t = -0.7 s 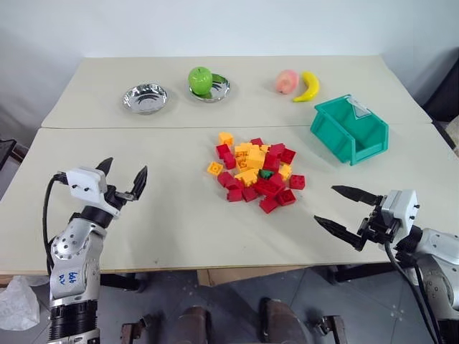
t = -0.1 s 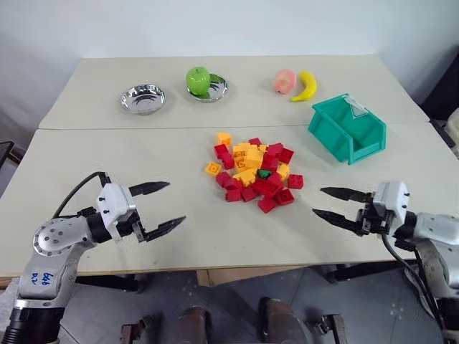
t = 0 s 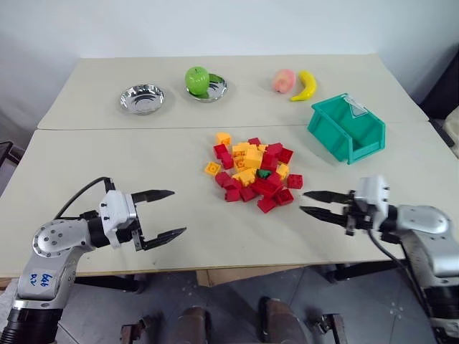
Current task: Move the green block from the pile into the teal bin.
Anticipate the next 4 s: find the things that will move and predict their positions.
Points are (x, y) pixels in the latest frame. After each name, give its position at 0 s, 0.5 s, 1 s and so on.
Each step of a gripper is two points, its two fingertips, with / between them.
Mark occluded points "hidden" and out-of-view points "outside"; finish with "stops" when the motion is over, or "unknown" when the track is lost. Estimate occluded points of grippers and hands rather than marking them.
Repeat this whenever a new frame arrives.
green block: (265, 174) (263, 170) (262, 169) (262, 170) (264, 170) (266, 170) (287, 153) (324, 125) (377, 104)
yellow block: (254, 158) (266, 144) (275, 138) (279, 142) (282, 142) stops
red block: (285, 156) hidden hidden (297, 104) (300, 106) (303, 107) stops
red block: (285, 197) (283, 197) (283, 199) (287, 206) (293, 211) (299, 216) stops
left gripper: (175, 193)/(186, 228) (179, 189)/(193, 221) (182, 185)/(198, 215) (180, 183)/(197, 213) (173, 182)/(191, 212) (166, 181)/(185, 211) (176, 177)/(195, 208) (193, 169)/(212, 201) (208, 163)/(227, 196)
right gripper: (303, 193)/(299, 207) (282, 163)/(281, 169) (267, 155)/(267, 157) (266, 169)/(263, 174) (271, 167)/(262, 178) (277, 165)/(261, 182) (296, 147)/(280, 162) (333, 121)/(317, 132) (387, 98)/(370, 105)

